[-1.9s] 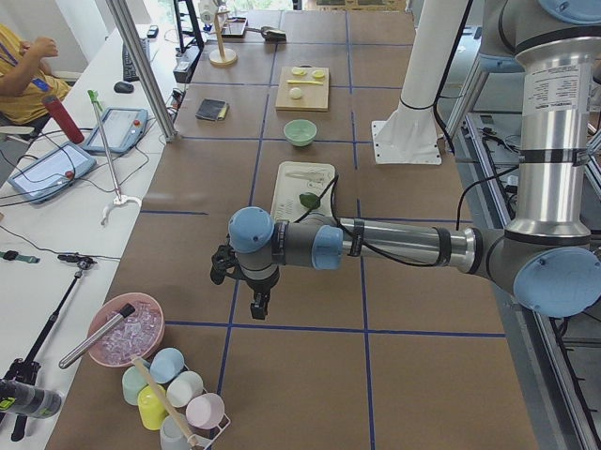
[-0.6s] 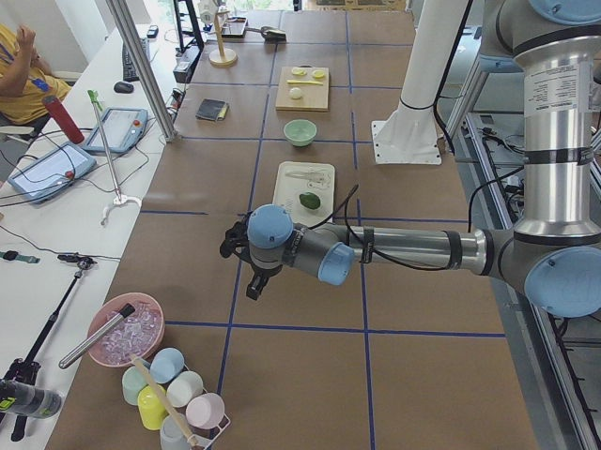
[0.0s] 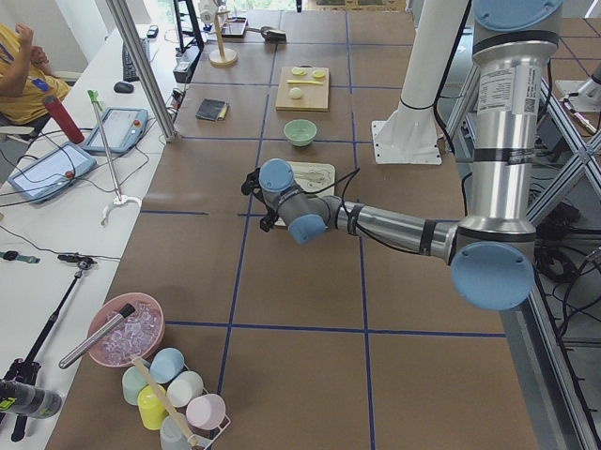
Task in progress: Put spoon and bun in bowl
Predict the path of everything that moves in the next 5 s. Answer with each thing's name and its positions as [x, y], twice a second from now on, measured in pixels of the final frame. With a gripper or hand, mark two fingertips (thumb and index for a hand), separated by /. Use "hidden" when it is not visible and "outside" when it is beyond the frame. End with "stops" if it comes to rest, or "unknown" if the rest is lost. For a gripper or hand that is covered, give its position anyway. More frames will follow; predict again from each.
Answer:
white spoon: [305, 175] [305, 175] [305, 175] [305, 175] [305, 175] [304, 168] [303, 154] [299, 146] [295, 139] [292, 132] [292, 132]
hand on the left: [24, 27]/[30, 31] [24, 27]/[30, 31] [24, 27]/[29, 30] [24, 26]/[29, 30] [20, 26]/[20, 27] [26, 30]/[24, 31] [38, 37]/[41, 40] [37, 36]/[41, 40] [34, 35]/[39, 38] [31, 33]/[35, 36] [19, 28]/[17, 28]
robot's left gripper: [271, 227]/[288, 206] [280, 184]/[293, 165] [289, 176]/[297, 160] [294, 180]/[301, 166] [298, 180]/[302, 170] [299, 177]/[301, 174] [297, 158]/[298, 156] [288, 131]/[289, 128] [289, 128]/[290, 125] [283, 134]/[285, 122] [270, 148]/[274, 135]
robot's right gripper: [300, 12]/[299, 7] [303, 14]/[301, 8] [303, 14]/[301, 9] [303, 14]/[301, 9] [303, 14]/[301, 9] [303, 15]/[301, 10] [301, 14]/[299, 10] [299, 21]/[299, 17] [299, 32]/[300, 28] [296, 52]/[296, 45] [297, 79]/[297, 70]

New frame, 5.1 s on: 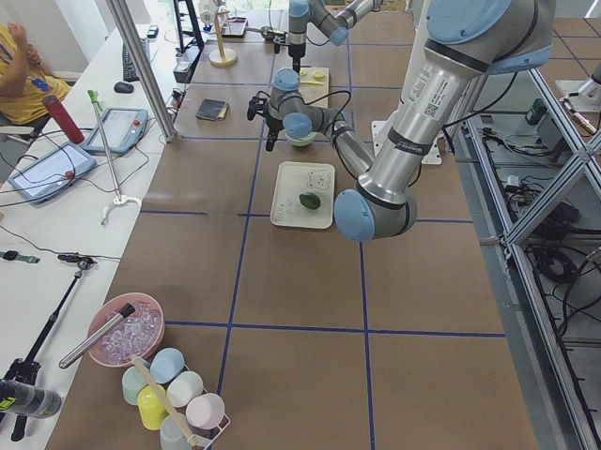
hand on the left: [16, 26]/[11, 25] [17, 27]/[12, 26] [19, 27]/[13, 26] [18, 27]/[13, 26] [16, 27]/[10, 26] [13, 27]/[8, 26] [16, 28]/[15, 30] [18, 28]/[23, 34] [20, 29]/[27, 36] stops
hand on the right: [35, 53]/[39, 60] [35, 54]/[40, 60] [36, 54]/[40, 61] [35, 54]/[40, 61] [35, 54]/[40, 61] [34, 54]/[39, 61] [33, 46]/[34, 50] [33, 38]/[29, 38] [35, 35]/[30, 36] stops
robot's left gripper: [269, 151]/[273, 138] [269, 152]/[274, 139] [269, 151]/[273, 138] [269, 149]/[274, 136] [270, 149]/[274, 136] [270, 148]/[274, 135] [270, 140]/[275, 126] [266, 138]/[271, 123] [265, 139]/[270, 125] [265, 146]/[270, 131] [258, 176]/[267, 163]
robot's right gripper: [296, 85]/[296, 76] [296, 97]/[296, 85] [296, 99]/[296, 87] [297, 99]/[296, 88] [297, 99]/[297, 91] [295, 96]/[295, 94] [293, 101]/[294, 98] [305, 116]/[306, 113] [305, 123]/[308, 118] [296, 117]/[302, 110] [286, 81]/[291, 74]

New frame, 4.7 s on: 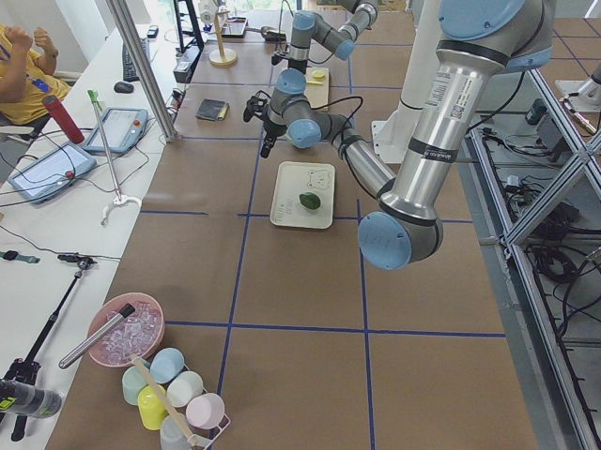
hand on the left: [23, 32]/[30, 38] [24, 33]/[31, 39] [25, 34]/[33, 39] [25, 34]/[32, 39] [25, 34]/[32, 40] [25, 36]/[33, 41] [32, 40]/[40, 45] [42, 46]/[50, 50] [50, 50]/[58, 55] stops
hand on the right: [39, 34]/[35, 37] [37, 35]/[33, 37] [35, 36]/[32, 37] [47, 37]/[48, 39] [49, 36]/[52, 39] [39, 33]/[37, 36] [36, 32]/[32, 34] [36, 33]/[32, 32] [37, 33]/[32, 31] [39, 32]/[34, 29] [43, 33]/[38, 30]
robot's left gripper: [264, 158]/[270, 143] [250, 195]/[261, 181] [226, 240]/[246, 222] [231, 275]/[251, 252] [242, 294]/[258, 266] [242, 300]/[254, 268] [246, 281]/[257, 251] [245, 296]/[254, 266] [249, 309]/[261, 279] [250, 310]/[259, 278] [254, 317]/[262, 285]
robot's right gripper: [290, 103]/[296, 96] [284, 62]/[288, 55] [290, 32]/[290, 25] [294, 11]/[293, 3] [295, 10]/[294, 2] [294, 13]/[293, 4] [295, 13]/[294, 5] [295, 13]/[294, 6] [295, 13]/[294, 6] [295, 13]/[294, 6] [292, 8]/[291, 1]

